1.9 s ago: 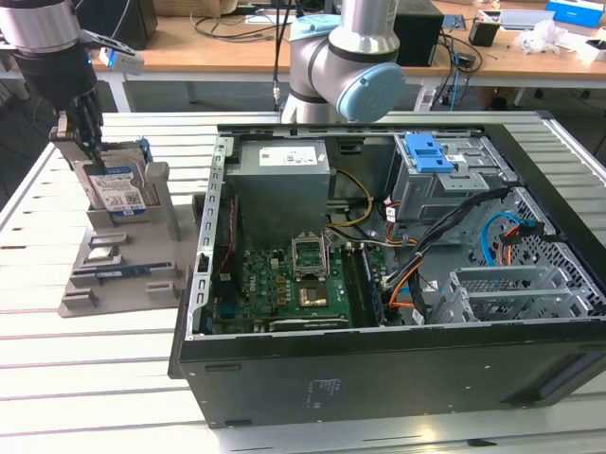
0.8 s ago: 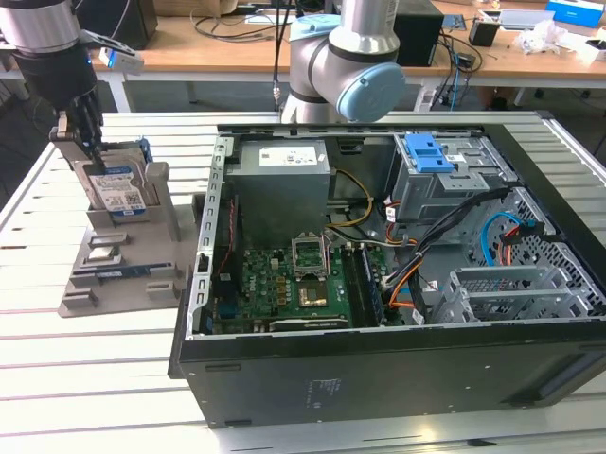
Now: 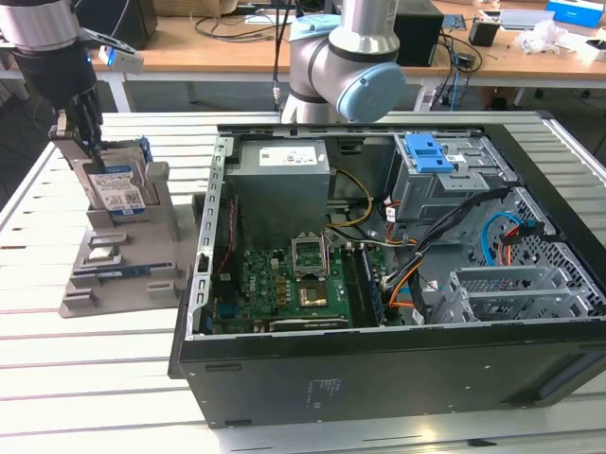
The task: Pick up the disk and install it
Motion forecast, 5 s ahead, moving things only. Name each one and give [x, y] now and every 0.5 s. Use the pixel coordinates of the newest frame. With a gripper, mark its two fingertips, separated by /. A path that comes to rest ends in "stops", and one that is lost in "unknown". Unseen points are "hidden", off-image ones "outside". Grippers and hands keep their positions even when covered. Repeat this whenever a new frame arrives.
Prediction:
hard disk in blue caddy: [119, 183] [111, 177] [102, 172] [94, 168] [93, 164] [91, 161] [87, 153] [83, 145] [79, 137] [76, 131] [72, 120]
robot gripper: [95, 172]/[98, 166] [90, 164]/[93, 158] [86, 156]/[89, 150] [82, 149]/[86, 143] [80, 144]/[84, 138] [79, 139]/[82, 133] [74, 130]/[78, 124] [70, 120]/[73, 114] [65, 111]/[69, 105] [62, 104]/[66, 99] [57, 92]/[61, 87]

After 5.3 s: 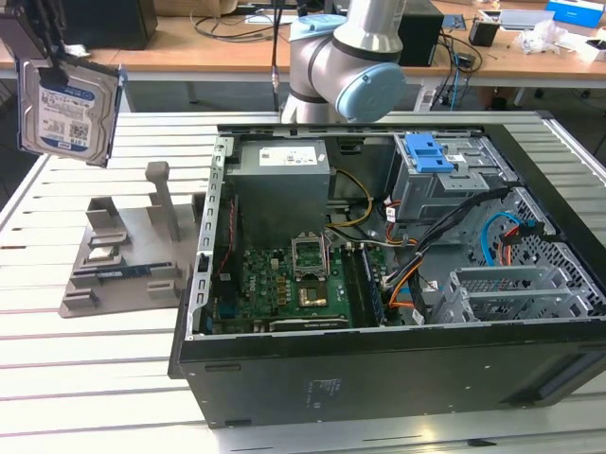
hard disk in blue caddy: [70, 113] [66, 106] [63, 99] [59, 91] [54, 83] [50, 75] [46, 67] [42, 59] [34, 44] [31, 37] [42, 37]
robot gripper: [54, 84]/[58, 78] [50, 76]/[54, 71] [46, 68]/[51, 62] [42, 59]/[47, 53] [38, 49]/[43, 44] [33, 39]/[38, 34] [27, 28]/[33, 23] [22, 18]/[27, 13] outside outside outside

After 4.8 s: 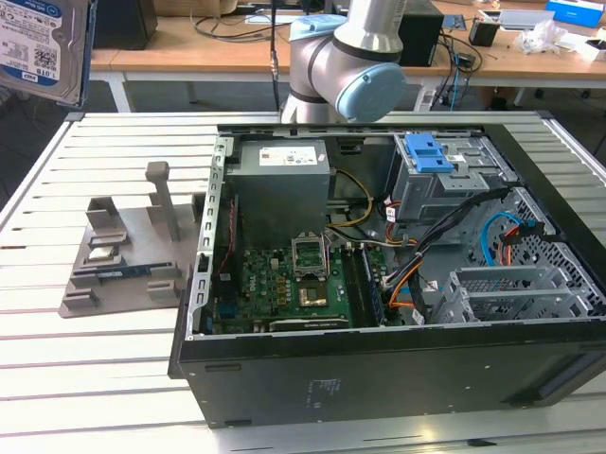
hard disk in blue caddy: [31, 37] [57, 38] [74, 40] [84, 43] [107, 46] [129, 49] [152, 52] [174, 55] [181, 62] [188, 68] [196, 76]
robot gripper: outside outside outside outside outside outside outside [167, 12]/[169, 8] [174, 21]/[177, 16] [182, 31]/[184, 25] [190, 41]/[193, 35]

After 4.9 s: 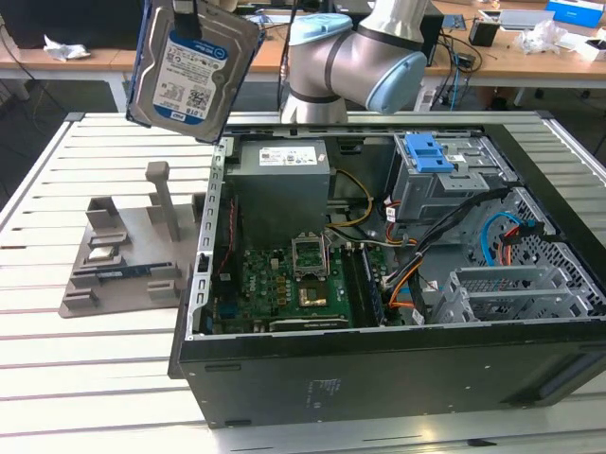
hard disk in blue caddy: [194, 74] [205, 83] [209, 89] [207, 92] [202, 93] [197, 93] [192, 94] [187, 95] [179, 98] [175, 100] [172, 98]
robot gripper: [187, 38]/[190, 32] [201, 53]/[203, 47] [205, 62]/[207, 55] [204, 65]/[205, 59] [194, 65]/[197, 59] [186, 66]/[189, 59] [179, 67]/[182, 61] [171, 69]/[173, 62] [160, 72]/[163, 66] [152, 78]/[156, 71] [151, 73]/[154, 66]

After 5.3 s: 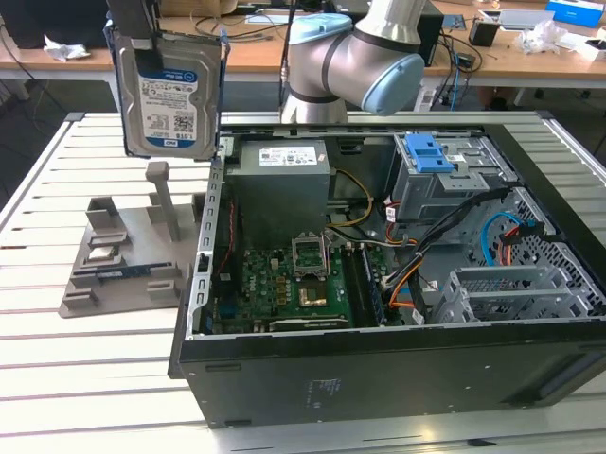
hard disk in blue caddy: [169, 96] [169, 96] [171, 96] [183, 97] [195, 98] [206, 100] [223, 101] [244, 102] [264, 103] [285, 104] [294, 104]
robot gripper: [150, 70]/[153, 63] [149, 69]/[153, 62] [151, 69]/[155, 63] [164, 71]/[167, 64] [177, 73]/[180, 66] [190, 74]/[192, 67] [209, 75]/[211, 69] [233, 76]/[234, 69] [256, 77]/[257, 70] [279, 78]/[280, 71] [289, 78]/[290, 72]

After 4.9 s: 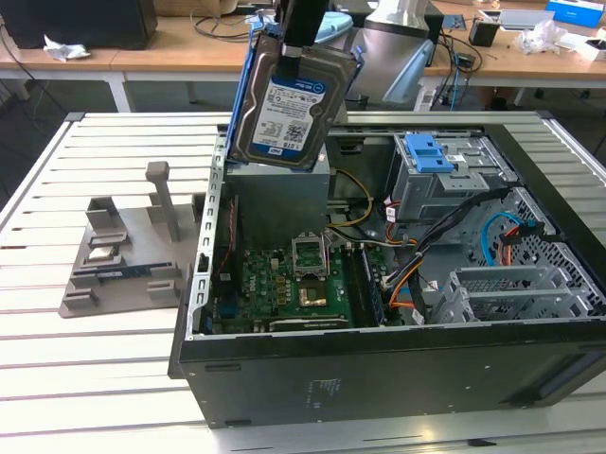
hard disk in blue caddy: [293, 104] [302, 103] [314, 103] [321, 107] [325, 111] [329, 113] [335, 117] [341, 120] [346, 129] [350, 137] [355, 146]
robot gripper: [287, 78]/[288, 72] [299, 78]/[299, 71] [313, 78]/[313, 72] [320, 83]/[320, 76] [324, 86]/[324, 79] [328, 88]/[328, 81] [335, 92]/[334, 85] [342, 96]/[341, 89] [347, 104]/[346, 97] [353, 113]/[351, 106] [358, 122]/[357, 114]

